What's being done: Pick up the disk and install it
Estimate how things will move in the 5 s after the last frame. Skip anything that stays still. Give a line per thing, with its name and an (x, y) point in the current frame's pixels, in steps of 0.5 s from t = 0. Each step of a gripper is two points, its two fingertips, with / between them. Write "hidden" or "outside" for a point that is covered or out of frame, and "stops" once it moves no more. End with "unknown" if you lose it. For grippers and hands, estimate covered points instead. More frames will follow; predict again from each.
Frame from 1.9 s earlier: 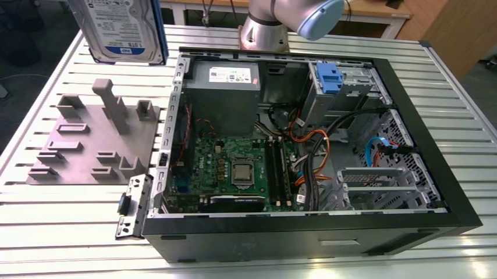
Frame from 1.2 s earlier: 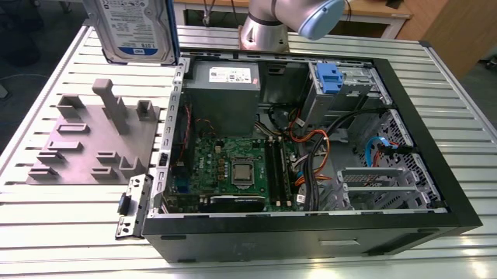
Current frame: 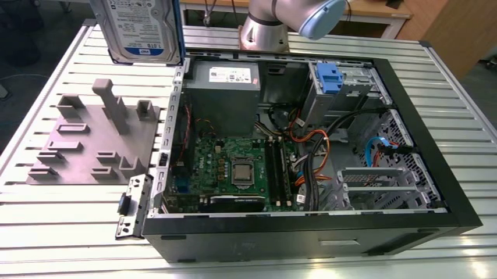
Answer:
hard disk in blue caddy: (139, 17) (139, 17) (138, 19) (137, 21) (138, 23) (141, 23) (145, 23) (147, 23) (148, 24) stops

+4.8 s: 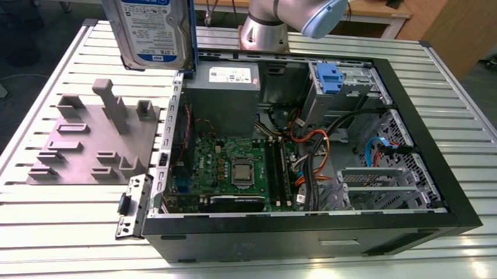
hard disk in blue caddy: (151, 24) (152, 24) (153, 24) (154, 25) (155, 25) (156, 25) (157, 25) stops

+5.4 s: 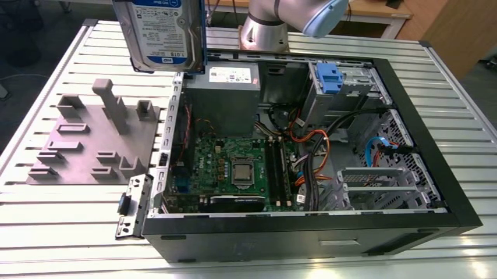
hard disk in blue caddy: (162, 26) (166, 29) (170, 31) (175, 34) (179, 36) (194, 38) (212, 39) (231, 40) (247, 42) (258, 44) (261, 46)
gripper: outside outside outside/(139, 0) outside/(138, 6) outside/(146, 11) (170, 3)/(166, 14) (188, 5)/(186, 17) (206, 7)/(205, 18) (224, 9)/(223, 21) (235, 12)/(235, 23) (236, 15)/(236, 26)

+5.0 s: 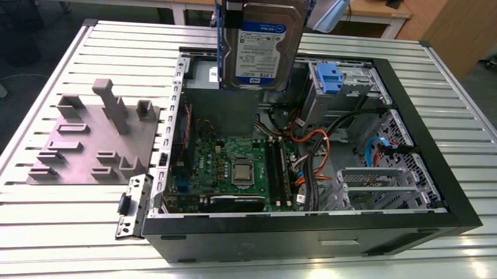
hard disk in blue caddy: (261, 46) (267, 47) (269, 47) (269, 47) (270, 48) (271, 48) (272, 49) (272, 50) (273, 52) stops
gripper: (236, 15)/(236, 26) (244, 16)/(245, 27) (245, 16)/(245, 27) (245, 16)/(245, 27) (245, 16)/(246, 27) (246, 16)/(246, 28) (246, 17)/(247, 28) (246, 19)/(247, 30) (246, 20)/(247, 32) stops

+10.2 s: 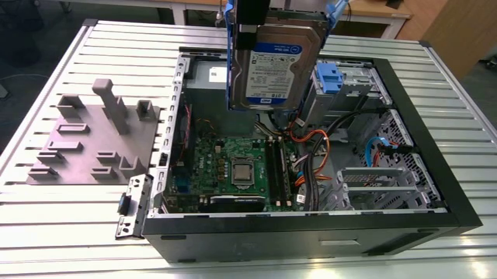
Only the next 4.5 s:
hard disk in blue caddy: (276, 65) (277, 68) (277, 71) (278, 73) (278, 74) (278, 75) stops
gripper: (247, 34)/(248, 47) (248, 37)/(248, 51) (248, 39)/(248, 53) (248, 40)/(248, 55) (248, 42)/(249, 56) (248, 42)/(249, 57) (248, 44)/(249, 58) stops

